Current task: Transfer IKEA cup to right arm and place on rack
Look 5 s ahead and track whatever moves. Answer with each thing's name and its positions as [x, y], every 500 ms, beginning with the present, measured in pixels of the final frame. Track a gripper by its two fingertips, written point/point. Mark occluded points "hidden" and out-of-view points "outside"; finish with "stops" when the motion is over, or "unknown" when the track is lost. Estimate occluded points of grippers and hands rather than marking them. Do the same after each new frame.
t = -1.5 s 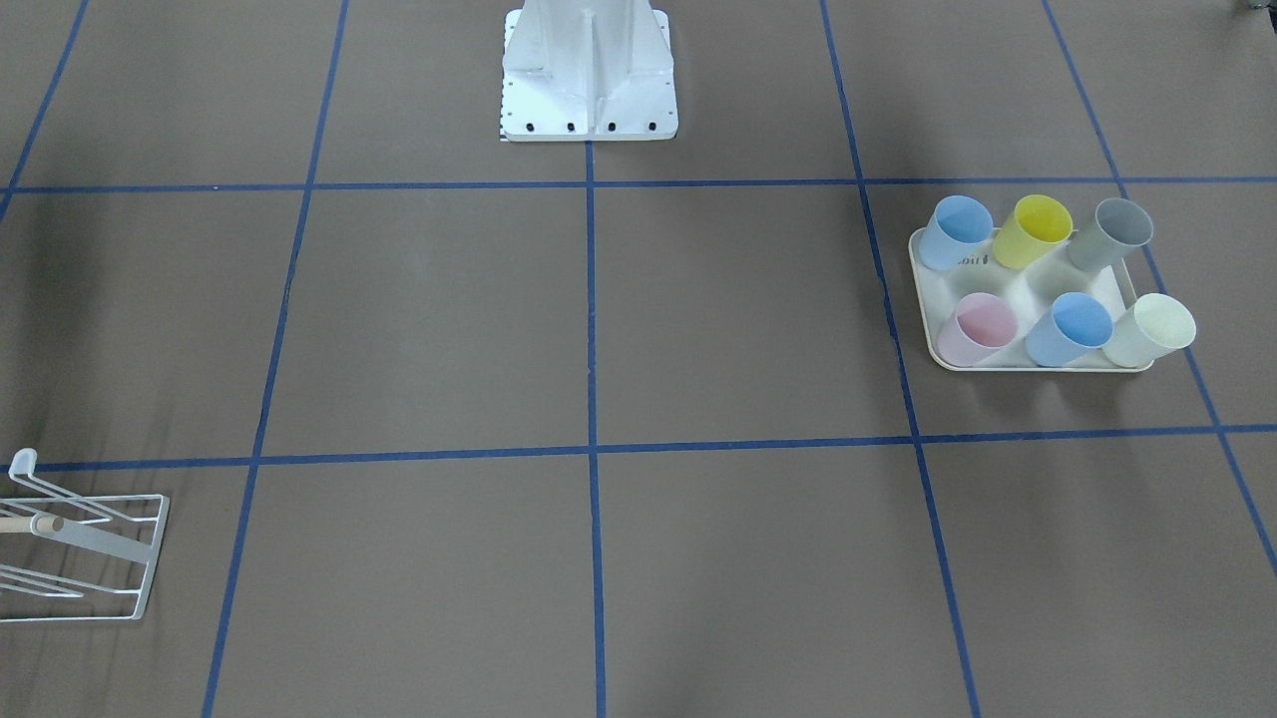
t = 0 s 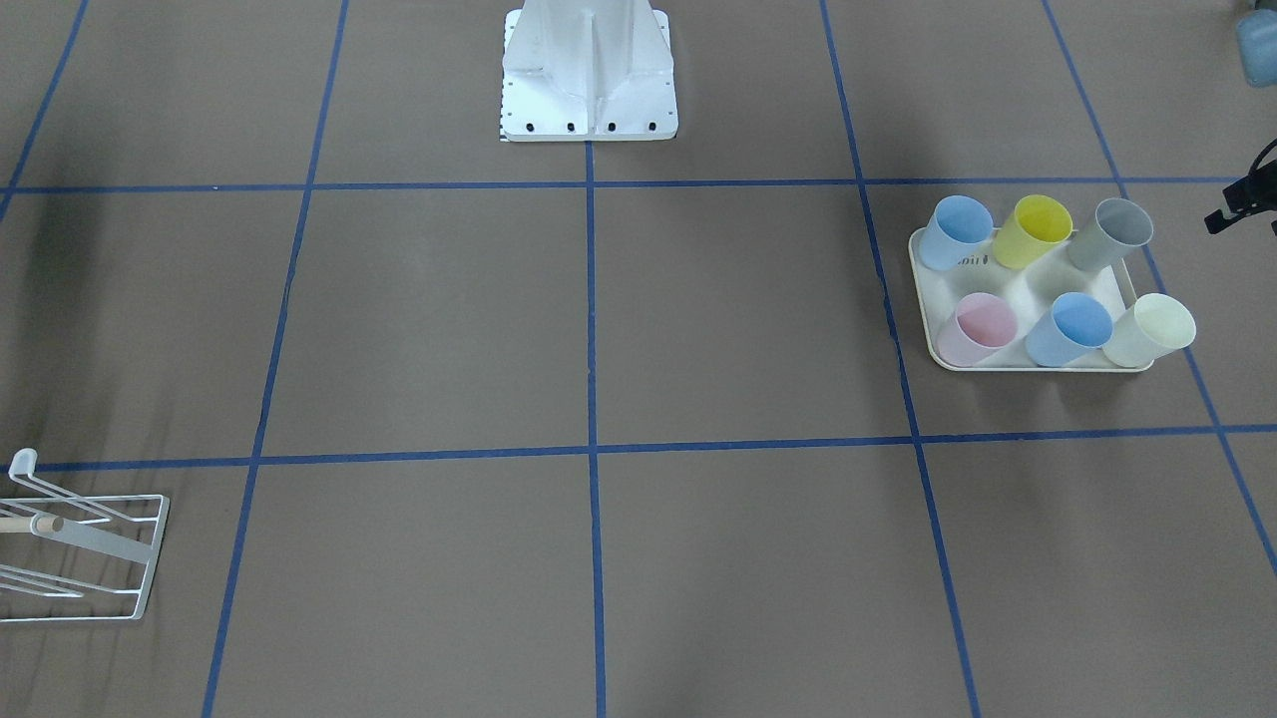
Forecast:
grey plastic cup: [1109, 235] [1109, 235] [1109, 235] [1109, 235] [1109, 235] [1121, 235] [1159, 232] [1184, 228] [1034, 211] [883, 195] [771, 169]
robot's left gripper: [1270, 233]/[1208, 228] [1246, 225]/[1185, 221] [1199, 212]/[1140, 205] [1182, 212]/[1127, 204] [1180, 222]/[1125, 214] [1164, 232]/[1124, 226] [1157, 220]/[1155, 220] [1223, 214]/[1222, 214] [1172, 208]/[1171, 208] [943, 194]/[942, 194] [774, 156]/[772, 156]
robot's right gripper: outside outside outside outside outside [4, 319]/outside [8, 321]/outside [52, 348]/outside [174, 380]/[100, 400] [378, 351]/[316, 367] [504, 241]/[472, 277]

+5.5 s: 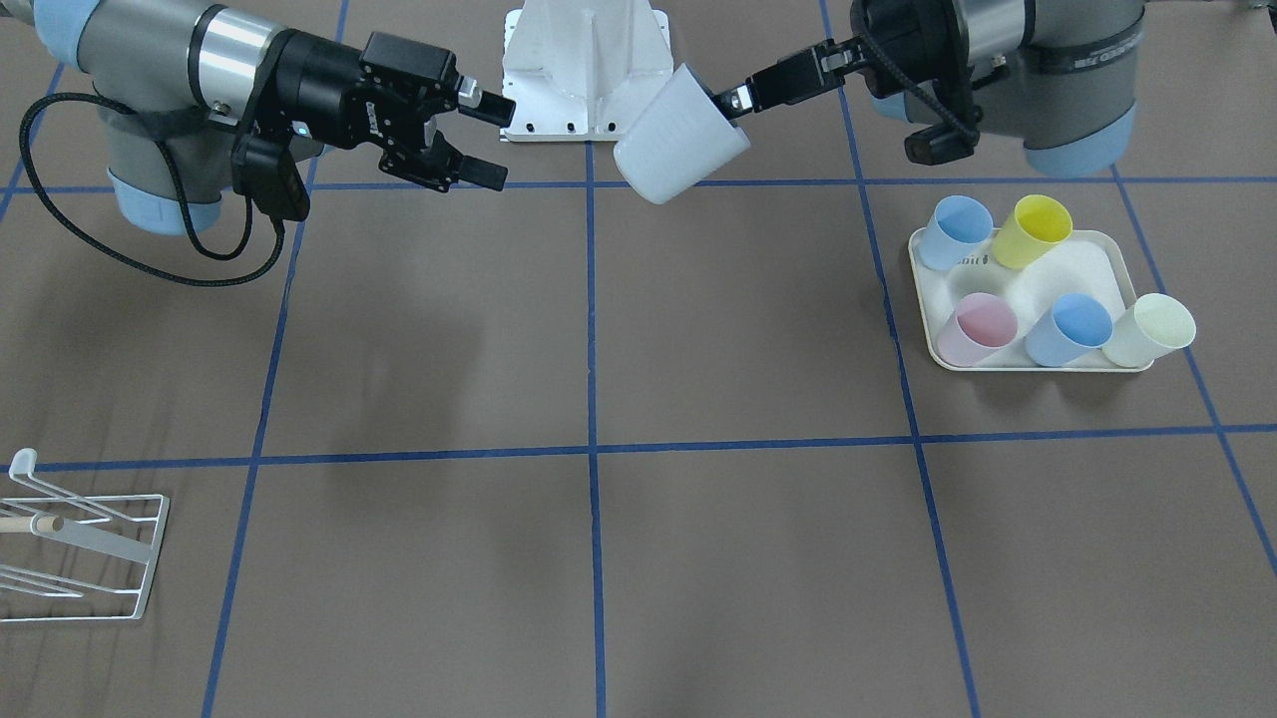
grey plastic cup: [678, 136] [658, 85] [638, 35] [624, 8] [615, 5] [607, 1] [593, 14] [577, 33] [529, 100] [371, 304] [130, 432]
robot's left gripper: [701, 110]/[701, 109] [659, 11]/[660, 11] outside outside outside outside outside outside [697, 40]/[751, 34] [726, 168]/[756, 146] [728, 219]/[739, 202]
robot's right gripper: [514, 113]/[507, 175] [562, 0]/[566, 84] outside/[577, 65] outside/[584, 59] outside/[589, 57] outside/[592, 52] outside/[594, 39] outside/[589, 41] [522, 91]/[531, 145] [348, 323]/[342, 361] [109, 463]/[77, 484]

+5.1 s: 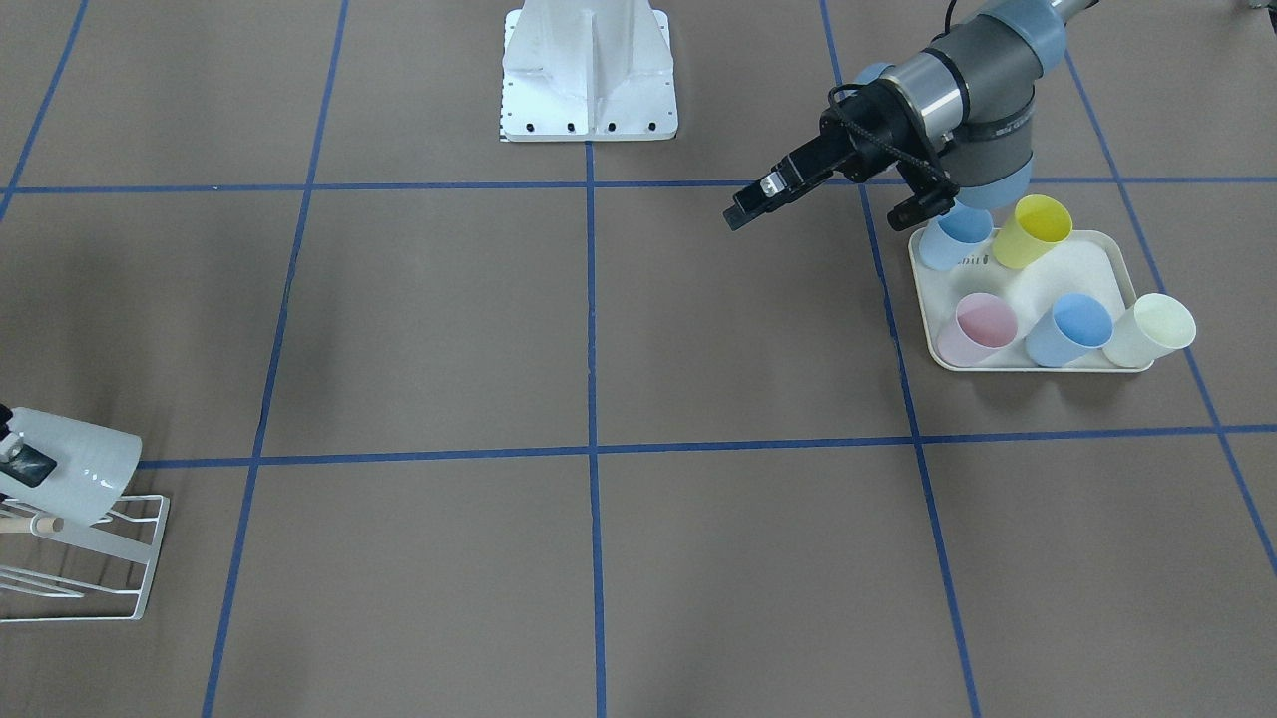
grey plastic cup: [70, 465] [41, 457] [12, 448] [5, 406] [16, 405] [24, 423] [30, 435] [35, 447] [42, 456] [50, 463] [58, 469]
robot's left gripper: [728, 221]/[738, 205] [728, 226]/[737, 211] [731, 231]/[739, 218] [732, 236]/[740, 224] [733, 238]/[741, 227] [734, 239]/[741, 229] [732, 239]/[740, 229] [732, 239]/[739, 228] [731, 239]/[739, 227] [783, 237]/[786, 224] [941, 234]/[923, 225]
robot's right gripper: [60, 473]/[25, 492] outside outside outside [10, 401]/outside [20, 427]/outside [19, 449]/outside [36, 459]/outside [46, 463]/outside [57, 453]/outside [120, 427]/[27, 447]

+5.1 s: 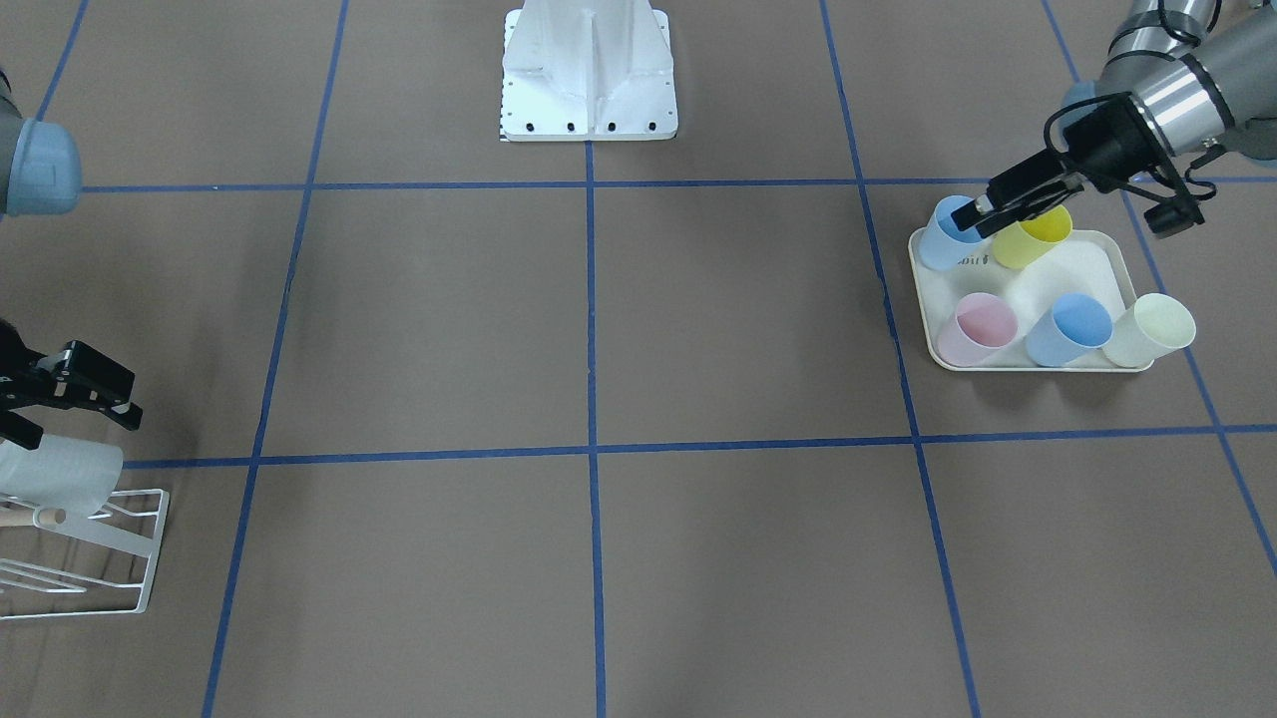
yellow plastic cup: [1032, 231] [1032, 231] [1032, 231] [1032, 231] [1032, 231] [1032, 231] [1032, 231] [1061, 225] [1054, 218] [924, 210] [793, 189]
robot's left gripper: [976, 232]/[955, 223] [1059, 230]/[1026, 220] [1107, 246]/[1065, 243] [1134, 241]/[1079, 239] [1120, 224]/[1064, 225] [1094, 222]/[1041, 221] [1062, 227]/[1036, 226] [1085, 232]/[1083, 232] [1098, 212]/[1096, 212] [1014, 212]/[1013, 212] [779, 194]/[777, 194]
robot's right gripper: [139, 420]/[47, 439] [172, 410]/[83, 428] [179, 407]/[91, 426] [190, 403]/[103, 422] [196, 400]/[109, 419] [205, 397]/[119, 416] [212, 398]/[126, 417] [213, 400]/[126, 419] [240, 397]/[154, 414] [334, 364]/[256, 380] [406, 288]/[353, 313]

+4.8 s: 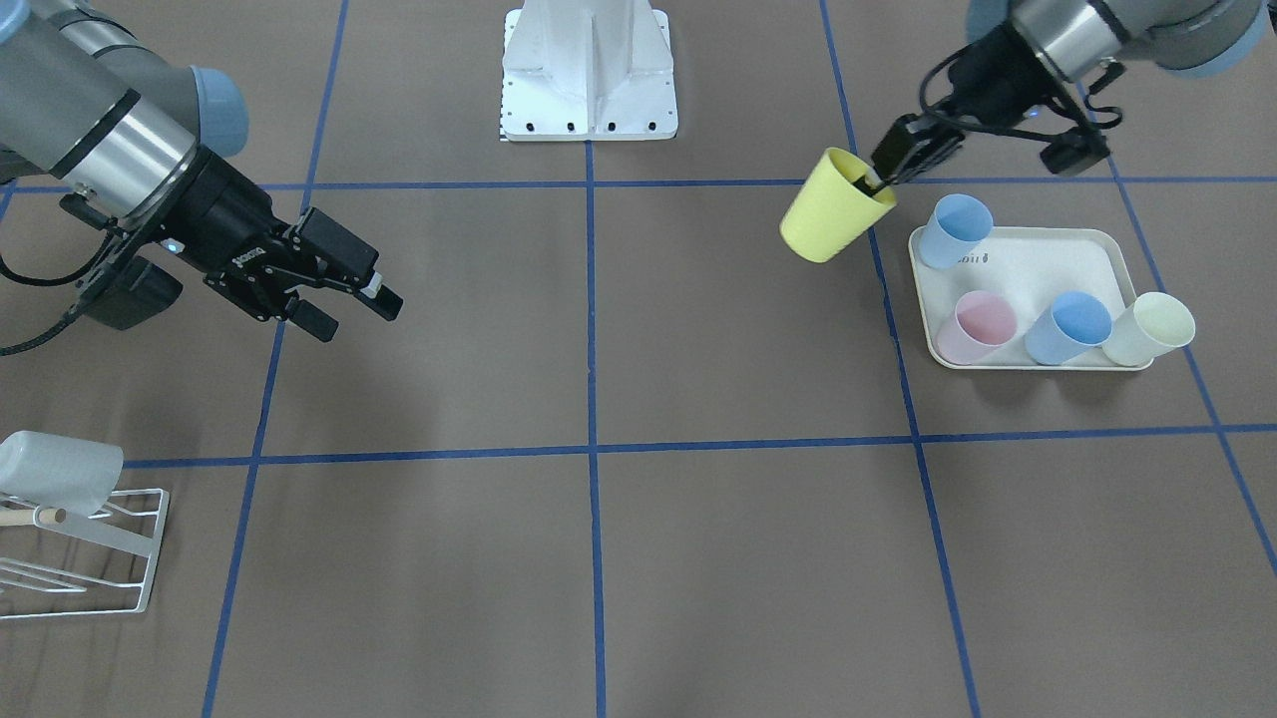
yellow plastic cup: [834, 205] [698, 153] [603, 100] [585, 46] [567, 13] [546, 9] [538, 9] [535, 10] [480, 52] [375, 134] [265, 217]
robot's left gripper: [856, 202]/[855, 202] [667, 155]/[667, 155] [602, 96]/[602, 96] [585, 28]/[586, 27] [565, 8]/[565, 7] [549, 4]/[549, 4] [541, 2]/[542, 2] [540, 5]/[541, 4] [541, 8]/[543, 6] [579, 55]/[599, 36] [678, 176]/[690, 150]
robot's right gripper: [394, 316]/[334, 336] [410, 218]/[376, 260] [416, 109]/[405, 174] [460, 32]/[461, 112] outside/[495, 67] outside/[502, 49] outside/[508, 48] outside/[511, 44] outside/[514, 36] [454, 15]/[465, 75] [248, 182]/[241, 231]

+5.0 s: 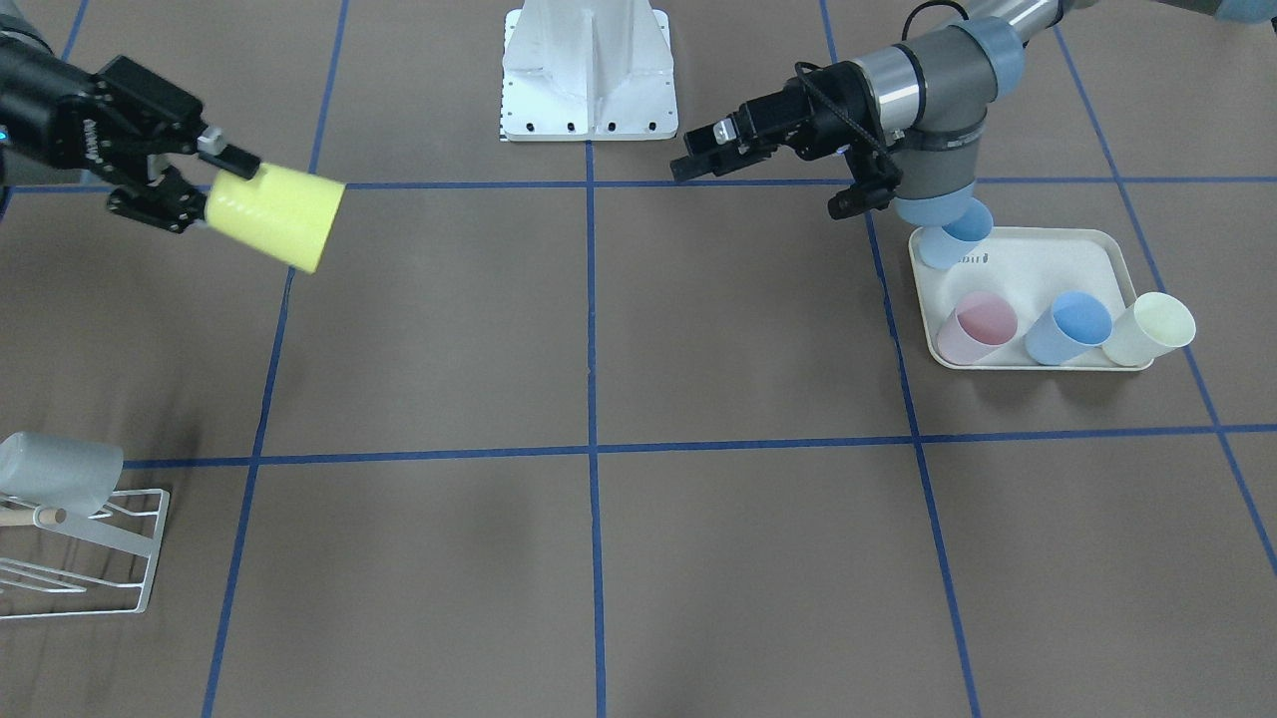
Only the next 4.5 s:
yellow plastic cup: [273, 213] [62, 321] [0, 357] hidden hidden hidden hidden hidden hidden [0, 499]
robot's left gripper: [675, 174]/[688, 148] [754, 256]/[747, 233] [860, 317]/[841, 300] [935, 337]/[909, 326] [940, 338]/[914, 329] [939, 339]/[913, 330] [938, 340]/[912, 330] [937, 340]/[911, 330] [942, 340]/[917, 330] [1001, 338]/[971, 322]
robot's right gripper: [255, 178]/[248, 228] [16, 301]/outside outside outside outside outside outside outside outside outside

